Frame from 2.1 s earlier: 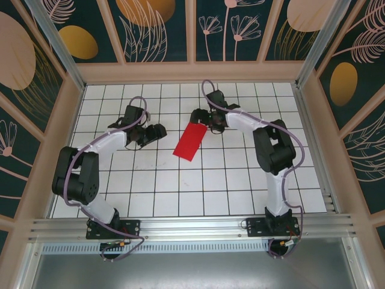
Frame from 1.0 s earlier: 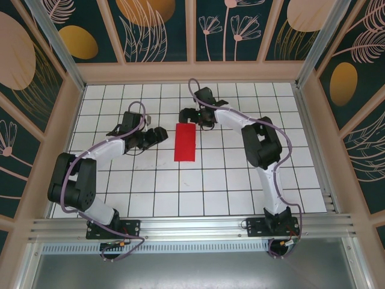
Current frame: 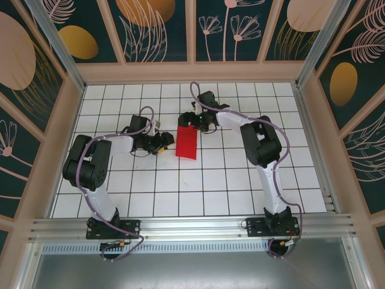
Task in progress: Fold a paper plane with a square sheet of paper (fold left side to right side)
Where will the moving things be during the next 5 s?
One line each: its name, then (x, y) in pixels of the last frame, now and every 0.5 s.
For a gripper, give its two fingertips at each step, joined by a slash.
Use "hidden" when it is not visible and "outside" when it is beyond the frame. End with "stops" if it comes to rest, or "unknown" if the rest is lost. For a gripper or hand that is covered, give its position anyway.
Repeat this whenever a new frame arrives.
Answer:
robot's left gripper: (167, 148)/(175, 142) (176, 146)/(182, 142) (180, 144)/(180, 144) (180, 150)/(180, 150) (179, 151)/(179, 151) (179, 151)/(180, 151) (180, 151)/(180, 151) (171, 151)/(177, 146) (178, 130)/(182, 128) (185, 139)/(188, 137) (185, 139)/(188, 138)
robot's right gripper: (180, 125)/(194, 128) (180, 125)/(194, 128) (182, 125)/(196, 127) (191, 145)/(207, 136) (180, 169)/(189, 154) (176, 162)/(181, 154) (179, 159)/(179, 159) (180, 162)/(180, 162) (180, 163)/(180, 162) (180, 163)/(180, 163) (184, 154)/(185, 154)

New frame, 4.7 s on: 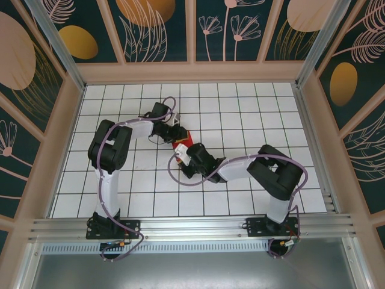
robot's right gripper: (181, 162)/(181, 161) (185, 153)/(185, 153) (187, 152)/(188, 152) (189, 151)/(189, 151) stops

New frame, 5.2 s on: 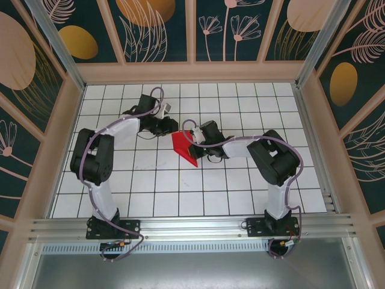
robot's left gripper: (176, 131)/(179, 130) (183, 146)/(185, 145) (182, 150)/(185, 148) stops
robot's right gripper: (190, 150)/(191, 150) (190, 150)/(190, 150) (190, 151)/(191, 150) (190, 151)/(191, 150) (192, 146)/(195, 145) (188, 152)/(190, 151) (188, 163)/(190, 163) (190, 164)/(192, 164) (193, 166)/(194, 166) (188, 156)/(188, 156) (191, 161)/(192, 161)

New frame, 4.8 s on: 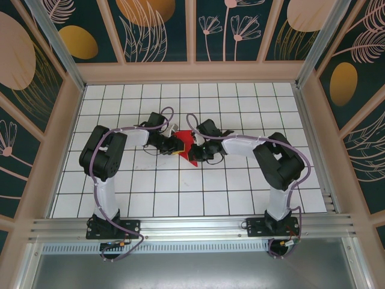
robot's left gripper: (182, 151)/(185, 150) (182, 151)/(184, 150) (182, 146)/(184, 145) (190, 155)/(192, 154) (189, 159)/(191, 158) (189, 159)/(190, 158) (184, 152)/(186, 152) (178, 149)/(180, 148) (162, 139)/(168, 136) (165, 150)/(172, 146) (175, 149)/(182, 145)
robot's right gripper: (189, 159)/(190, 159) (194, 164)/(194, 164) (194, 164)/(195, 164) (194, 164)/(195, 164) (195, 164)/(195, 164) (195, 164)/(195, 164) (195, 164)/(195, 164) (195, 164)/(195, 164) (195, 164)/(195, 164) (193, 155)/(199, 155) (194, 149)/(202, 148)

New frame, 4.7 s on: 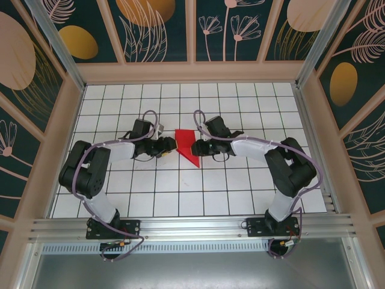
robot's left gripper: (171, 151)/(177, 147) (178, 146)/(183, 142) (180, 143)/(185, 140) (181, 141)/(186, 137) (180, 142)/(186, 138) (174, 135)/(181, 130) (176, 143)/(181, 139) (182, 145)/(187, 141) stops
robot's right gripper: (193, 151)/(199, 150) (191, 152)/(200, 149) (188, 158)/(197, 153) (188, 158)/(196, 153) (191, 156)/(194, 154) (192, 156)/(192, 156) (190, 154)/(190, 154) (190, 154)/(190, 154) (191, 155)/(192, 155) (190, 155)/(193, 155) (189, 150)/(194, 150)

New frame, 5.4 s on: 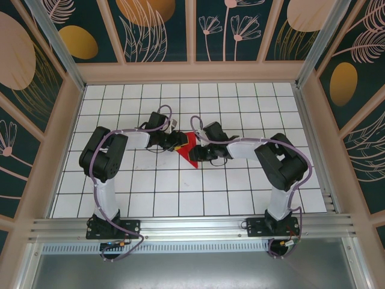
robot's left gripper: (183, 146)/(188, 142) (183, 146)/(188, 143) (183, 146)/(188, 143) (183, 146)/(188, 143) (183, 146)/(188, 143) (183, 146)/(188, 143) (183, 146)/(188, 143) (183, 146)/(188, 142) (183, 136)/(189, 133) (187, 139)/(192, 136) (186, 141)/(191, 138)
robot's right gripper: (190, 157)/(195, 157) (193, 159)/(194, 159) (192, 159)/(194, 159) (193, 150)/(197, 150) (192, 144)/(195, 145) (193, 145)/(193, 145) (196, 147)/(196, 147) stops

